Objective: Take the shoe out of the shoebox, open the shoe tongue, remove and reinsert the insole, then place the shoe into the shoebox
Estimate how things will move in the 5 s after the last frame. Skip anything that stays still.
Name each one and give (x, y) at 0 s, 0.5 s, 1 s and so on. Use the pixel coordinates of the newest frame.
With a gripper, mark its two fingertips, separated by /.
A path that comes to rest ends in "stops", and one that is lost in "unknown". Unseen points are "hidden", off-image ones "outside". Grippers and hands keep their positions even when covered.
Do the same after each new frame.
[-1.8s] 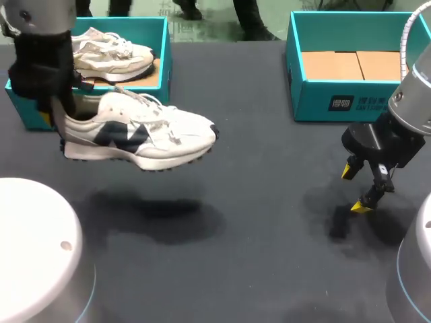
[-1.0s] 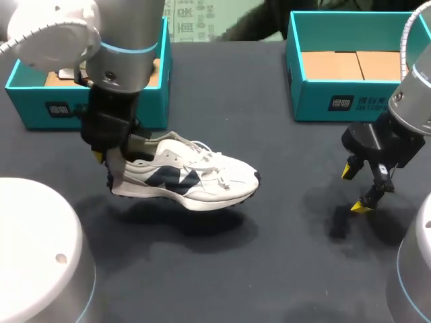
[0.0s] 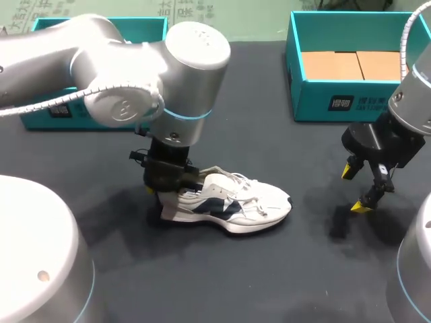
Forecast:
white sneaker with dark logo: (223, 203) (230, 210) (228, 211) stops
robot's left gripper: (160, 191)/(153, 189) (166, 197)/(159, 195) (163, 203)/(156, 201) (163, 204)/(156, 202) (167, 205)/(156, 203) (185, 196)/(148, 191) (170, 183)/(128, 194) (159, 177)/(119, 194) (137, 164)/(106, 193) (132, 169)/(115, 203) (130, 179)/(121, 213)

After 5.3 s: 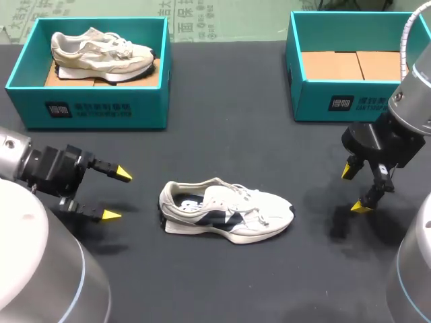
robot's left gripper: (130, 181)/(120, 215) (136, 178)/(125, 206) (150, 184)/(141, 213) (151, 188)/(144, 217) (155, 190)/(148, 219) (161, 193)/(156, 222) (171, 191)/(165, 221) (178, 194)/(172, 223) (183, 196)/(178, 225) (187, 197)/(182, 226) (189, 196)/(186, 225)

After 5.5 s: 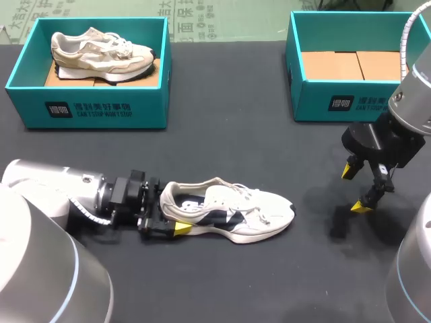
robot's right gripper: (355, 210)/(347, 180) (355, 210)/(347, 180) (355, 210)/(347, 180) (331, 205)/(332, 176) (282, 203)/(303, 182) (251, 202)/(284, 189) (236, 197)/(274, 186) (218, 198)/(259, 192) (212, 191)/(253, 189) (200, 190)/(239, 186) (191, 197)/(229, 190)

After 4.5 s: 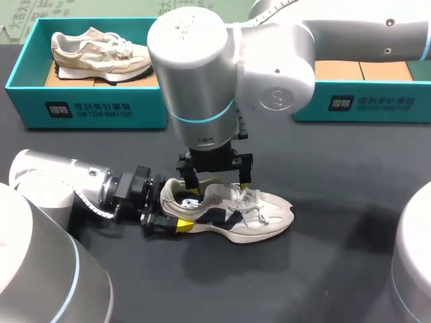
robot's right gripper: (200, 190)/(239, 186) (191, 197)/(229, 190) (194, 202)/(231, 192) (204, 203)/(239, 191) (209, 207)/(244, 194) (212, 204)/(248, 193) (225, 198)/(243, 194) (222, 197)/(239, 195) (214, 201)/(231, 198) (216, 201)/(225, 199) (224, 198)/(226, 197)

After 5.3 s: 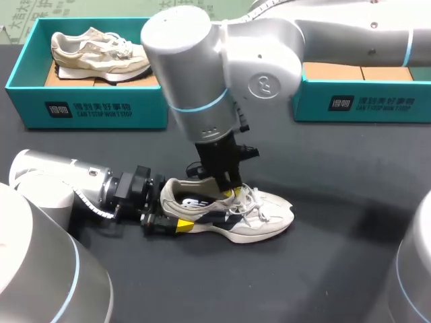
robot's right gripper: (231, 195)/(234, 194) (258, 186)/(260, 186) (274, 188)/(276, 187) (282, 195)/(285, 195) (279, 200)/(299, 197) (270, 195)/(305, 188) (253, 189)/(292, 183) (231, 183)/(273, 177) (208, 179)/(247, 164) (194, 184)/(220, 158) (201, 188)/(211, 165)

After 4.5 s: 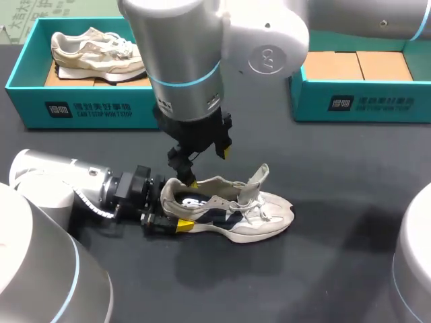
robot's right gripper: (194, 184)/(220, 158) (201, 188)/(211, 165) (207, 179)/(207, 178) (209, 180)/(209, 179) (201, 191)/(202, 190) (198, 196)/(198, 195) (196, 200)/(197, 199) (203, 209)/(204, 207) (214, 207)/(214, 206) (219, 203)/(220, 202) (221, 206)/(223, 198)

